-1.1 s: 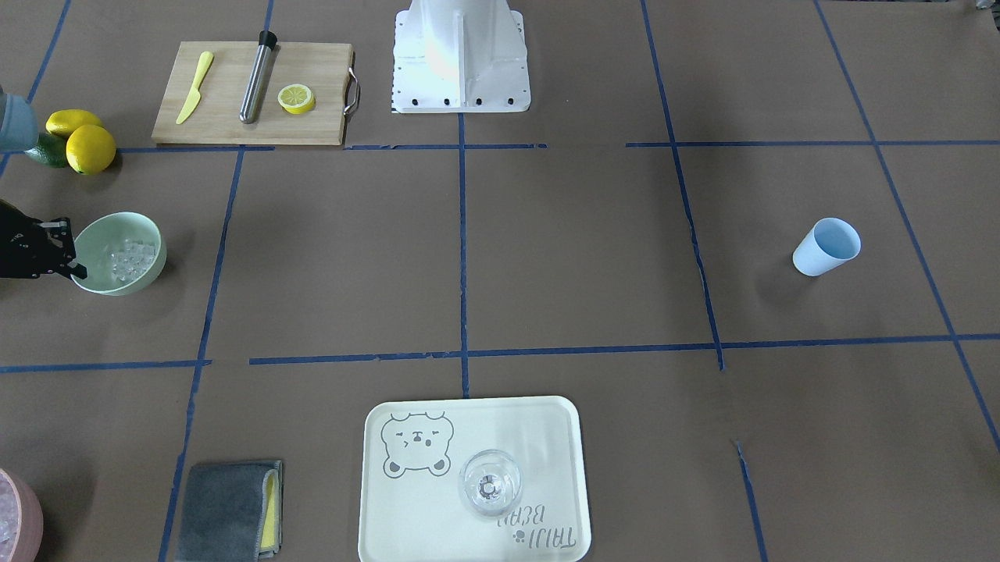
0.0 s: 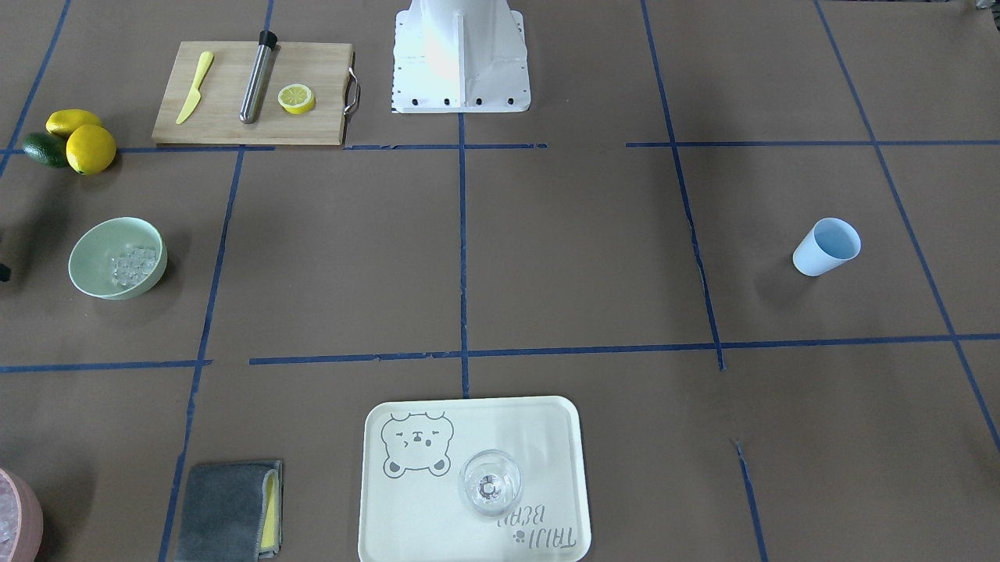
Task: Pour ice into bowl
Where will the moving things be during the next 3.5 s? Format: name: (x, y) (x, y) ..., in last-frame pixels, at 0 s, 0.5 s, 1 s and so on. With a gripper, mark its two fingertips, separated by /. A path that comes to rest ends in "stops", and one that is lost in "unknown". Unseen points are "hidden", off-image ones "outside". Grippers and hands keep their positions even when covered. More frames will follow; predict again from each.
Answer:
robot's right gripper: (7, 279)/outside outside outside outside outside outside outside outside

